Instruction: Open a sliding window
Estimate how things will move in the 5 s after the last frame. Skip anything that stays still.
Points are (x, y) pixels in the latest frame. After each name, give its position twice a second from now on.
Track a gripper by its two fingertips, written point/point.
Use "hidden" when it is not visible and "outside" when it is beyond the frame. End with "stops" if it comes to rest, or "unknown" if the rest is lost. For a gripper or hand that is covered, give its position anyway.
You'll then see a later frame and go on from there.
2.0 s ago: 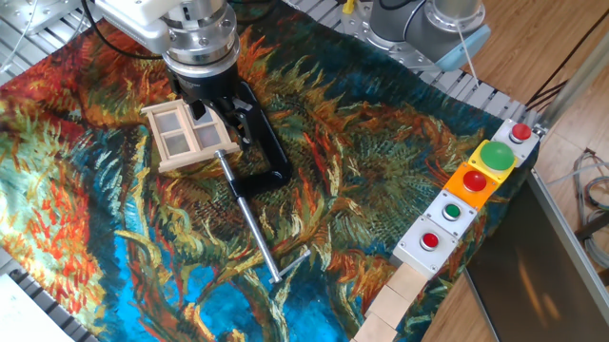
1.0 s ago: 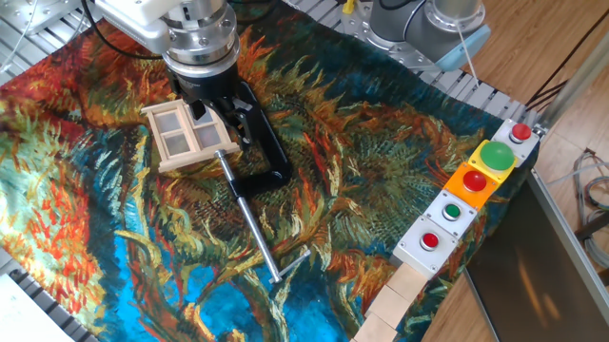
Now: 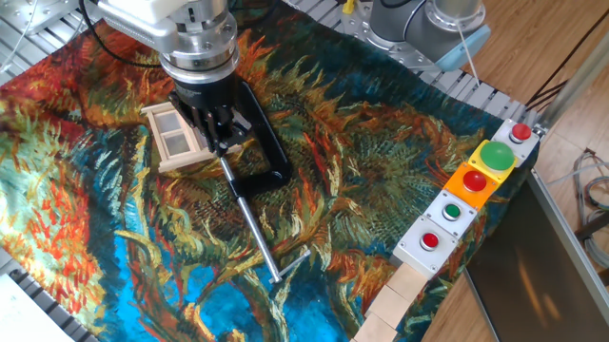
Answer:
gripper: (220, 148)/(219, 148) (227, 158)/(216, 153) (233, 166)/(218, 160) (224, 165)/(224, 165) (217, 144)/(216, 144) (220, 135)/(208, 133) (210, 118)/(189, 116) (207, 115)/(185, 113) (195, 113)/(173, 113) (190, 101)/(169, 101) (191, 101)/(172, 101)

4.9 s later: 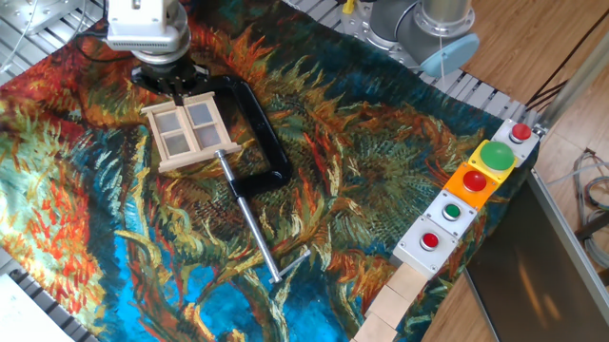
gripper: (191, 102)/(172, 102) (198, 115)/(181, 116) (205, 122)/(187, 123) (206, 118)/(189, 119) (208, 116)/(189, 117) (212, 116)/(193, 118) (209, 114)/(190, 116) (209, 116)/(189, 119) (211, 116)/(191, 119) stops

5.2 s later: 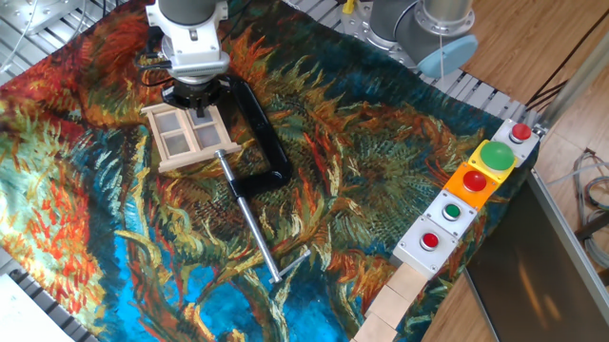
gripper: (211, 112)/(191, 115) (211, 114)/(190, 117) (211, 115)/(188, 118) (212, 115)/(189, 118) (212, 115)/(189, 119) (213, 117)/(190, 121) (215, 118)/(191, 122) (216, 120)/(193, 124) (220, 126)/(196, 130) (223, 131)/(200, 135) (219, 124)/(195, 128)

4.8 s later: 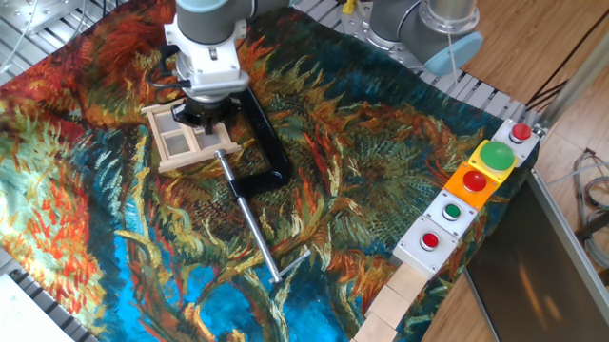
gripper: (222, 128)/(197, 132) (218, 120)/(193, 125) (216, 120)/(192, 124) (219, 123)/(194, 128) (221, 128)/(196, 133) (216, 124)/(191, 129) (215, 120)/(189, 126) (219, 123)/(193, 129) (222, 130)/(196, 135) (225, 139)/(199, 146) (230, 142)/(202, 149)

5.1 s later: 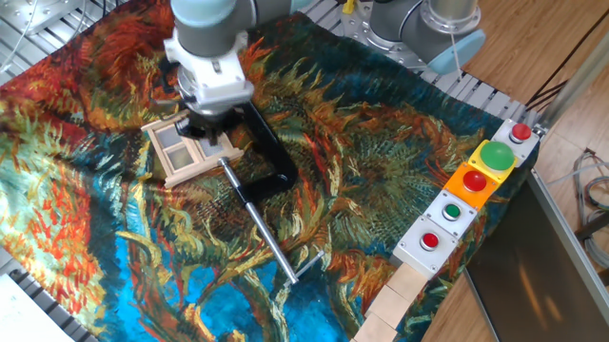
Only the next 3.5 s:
gripper: (227, 137)/(199, 144) (207, 128)/(198, 129) (201, 132)/(200, 132) (206, 149)/(206, 149) (202, 154)/(201, 154) (218, 169)/(217, 169) (235, 181)/(234, 181) (246, 194)/(245, 194)

